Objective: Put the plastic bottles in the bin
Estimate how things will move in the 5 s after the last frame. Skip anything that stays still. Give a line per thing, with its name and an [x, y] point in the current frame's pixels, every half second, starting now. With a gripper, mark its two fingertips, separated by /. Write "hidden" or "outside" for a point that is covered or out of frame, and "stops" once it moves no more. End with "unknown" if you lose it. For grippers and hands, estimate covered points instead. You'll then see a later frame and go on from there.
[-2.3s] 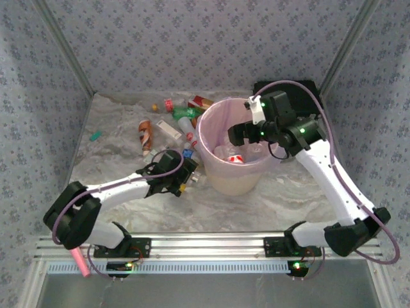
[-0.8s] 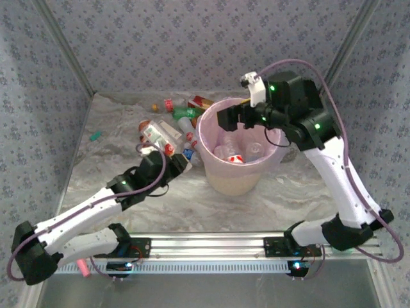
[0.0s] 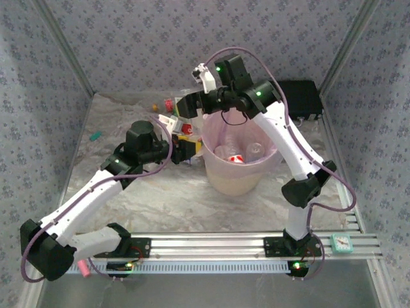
clear bottle with red and white label: [188, 122] [206, 117] [223, 112] [238, 114] [229, 142] [227, 148] stops
clear bottle with green neck label: [154, 159] [154, 159] [154, 159] [154, 159] [154, 159] [154, 159] [154, 158] [154, 157] [154, 154] [163, 139] [175, 126]
robot's left gripper: [194, 142]/[199, 145] [189, 139]/[201, 145] [153, 145]/[173, 142] [136, 153]/[157, 147] [132, 155]/[152, 151] [138, 154]/[156, 151] [141, 155]/[160, 153] [143, 161]/[160, 160] [147, 163]/[159, 162] [155, 140]/[165, 140] [174, 136]/[183, 140]
robot's right gripper: [178, 110]/[194, 105] [181, 104]/[192, 101] [209, 79]/[220, 75] [229, 101]/[240, 99] [220, 138]/[231, 135] [220, 148]/[237, 144] [229, 130]/[252, 122] [245, 123]/[270, 118] [252, 122]/[277, 117] [227, 109]/[250, 102] [190, 104]/[208, 98]

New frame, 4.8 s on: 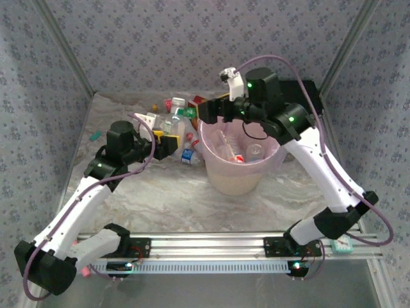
clear bottle with green neck label: [173, 125] [177, 127] [181, 128] [206, 127] [230, 126] [249, 127] [245, 138] [241, 147] stops
robot's left gripper: [169, 135]/[178, 138] [177, 134]/[185, 139] [178, 134]/[187, 139] [174, 130]/[190, 139] [160, 141]/[180, 140] [142, 148]/[164, 142] [140, 148]/[161, 142] [139, 148]/[161, 142] [127, 149]/[149, 142] [130, 149]/[149, 143] [134, 144]/[150, 142]
robot's right gripper: [199, 107]/[218, 101] [181, 104]/[196, 101] [177, 108]/[184, 106] [180, 87]/[187, 84] [223, 77]/[234, 73] [240, 112]/[249, 108] [231, 129]/[240, 125] [227, 139]/[239, 134] [229, 127]/[251, 118] [257, 120]/[283, 115] [259, 120]/[285, 115]

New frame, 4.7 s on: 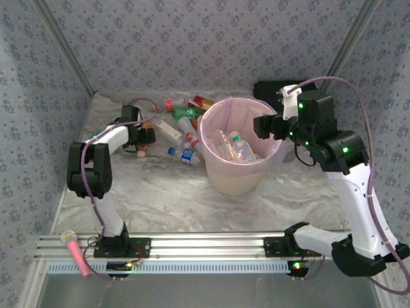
orange-brown coffee bottle: [143, 137] [143, 137] [142, 137] [143, 124] [170, 123] [177, 121] [177, 119] [191, 102] [228, 91] [238, 116] [226, 130]
robot's left gripper: [132, 143]/[150, 139] [135, 144]/[149, 143] [138, 144]/[147, 143] [135, 131]/[144, 129] [173, 134]/[179, 135] [180, 128]/[184, 129] [181, 128]/[185, 128] [174, 129]/[187, 132] [169, 139]/[184, 140] [165, 148]/[181, 143] [164, 149]/[180, 145]
robot's right gripper: [258, 120]/[284, 115] [260, 120]/[286, 115] [262, 119]/[289, 115] [238, 112]/[262, 105] [191, 106]/[209, 100] [172, 110]/[189, 105] [172, 112]/[182, 110] [175, 96]/[184, 94] [232, 82]/[242, 80] [228, 109]/[239, 105] [218, 124]/[228, 119]

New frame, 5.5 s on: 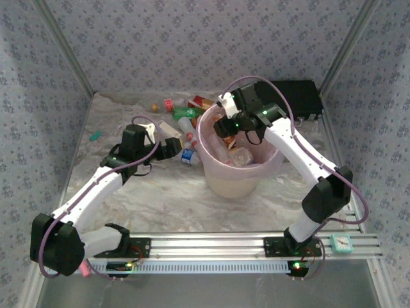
clear bottle with green neck label: [240, 157] [251, 155] stops
orange-brown coffee bottle: [226, 133] [234, 129] [243, 129] [238, 133] stops
water bottle with blue cap and label: [186, 156] [186, 156] [186, 156] [186, 156] [186, 156] [186, 156] hidden hidden [167, 128] [169, 126] [173, 123]
robot's left gripper: [164, 149]/[180, 144] [164, 149]/[180, 144] [163, 149]/[180, 144] [163, 149]/[180, 144] [169, 164]/[180, 151] [186, 174]/[192, 157] [195, 168]/[201, 151] [197, 165]/[200, 153] [183, 152]/[188, 145] [164, 138]/[172, 134] [177, 137]/[183, 138]
robot's right gripper: [218, 129]/[230, 123] [225, 126]/[238, 119] [233, 126]/[240, 114] [227, 140]/[237, 121] [236, 115]/[254, 104] [242, 116]/[261, 108] [245, 118]/[265, 110] [247, 118]/[267, 110] [240, 114]/[258, 107] [200, 111]/[215, 104] [169, 109]/[182, 104]

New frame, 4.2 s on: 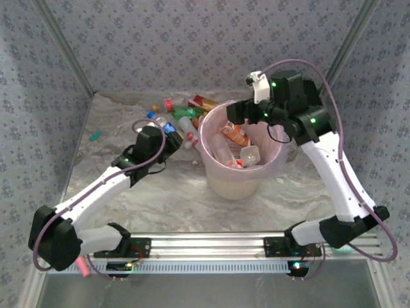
clear bottle with red and white label: [222, 151] [222, 151] [222, 151] [222, 151] [222, 151] [222, 151] [222, 151] [222, 151] [223, 150] [235, 150] [249, 149]
clear bottle with green neck label: [250, 155] [250, 155] [250, 155] [250, 155] [250, 155] [250, 155] [250, 155] [249, 155] [244, 156] [253, 157] [266, 157]
orange-brown coffee bottle: [236, 134] [236, 134] [236, 134] [236, 134] [236, 134] [237, 135] [237, 136] [239, 137] [246, 142] [261, 144] [278, 147]
water bottle with blue cap and label: [167, 128] [171, 125] [175, 122] [184, 114] [209, 99] [217, 126] [222, 147] [221, 156] [222, 157] [232, 156] [245, 154]
bin with pink liner: [240, 149] [240, 149] [240, 149] [240, 149] [240, 149] [240, 149] [240, 149] [240, 149] [240, 149] [252, 149] [266, 150]
robot's left gripper: [173, 144]/[179, 138] [171, 140]/[179, 139] [179, 137]/[184, 138] [178, 135]/[185, 137] [187, 138]/[197, 140] [196, 140]/[204, 141] [198, 140]/[205, 140] [199, 139]/[206, 139] [199, 139]/[206, 139] [202, 139]/[213, 141] [174, 135]/[188, 131]
robot's right gripper: [228, 110]/[245, 104] [183, 108]/[197, 101] [166, 111]/[177, 108] [169, 109]/[176, 107] [212, 83]/[221, 81] [217, 116]/[226, 116] [216, 135]/[225, 136] [225, 119]/[237, 118] [224, 133]/[233, 132] [251, 131]/[262, 132] [287, 137]/[299, 139]

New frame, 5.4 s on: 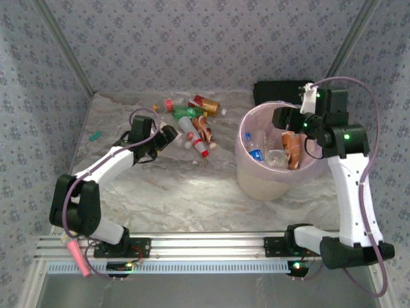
square clear bottle with cream label: [170, 131] [170, 131] [170, 131] [168, 132] [165, 133] [158, 127] [173, 121] [192, 125] [199, 128] [221, 128] [255, 127]
robot's left gripper: [162, 147]/[174, 135] [166, 146]/[176, 130] [168, 143]/[182, 129] [167, 148]/[179, 136] [167, 150]/[175, 141] [158, 139]/[168, 131] [176, 134]/[185, 133] [192, 138]/[200, 141] [199, 141]/[207, 145] [196, 136]/[209, 142] [187, 133]/[203, 138]
robot's right gripper: [277, 115]/[296, 118] [272, 115]/[292, 115] [276, 123]/[296, 123] [278, 124]/[298, 124] [278, 124]/[298, 124] [265, 120]/[283, 119] [211, 116]/[227, 112] [190, 111]/[207, 108] [190, 108]/[204, 106] [191, 101]/[203, 100] [241, 63]/[255, 63]

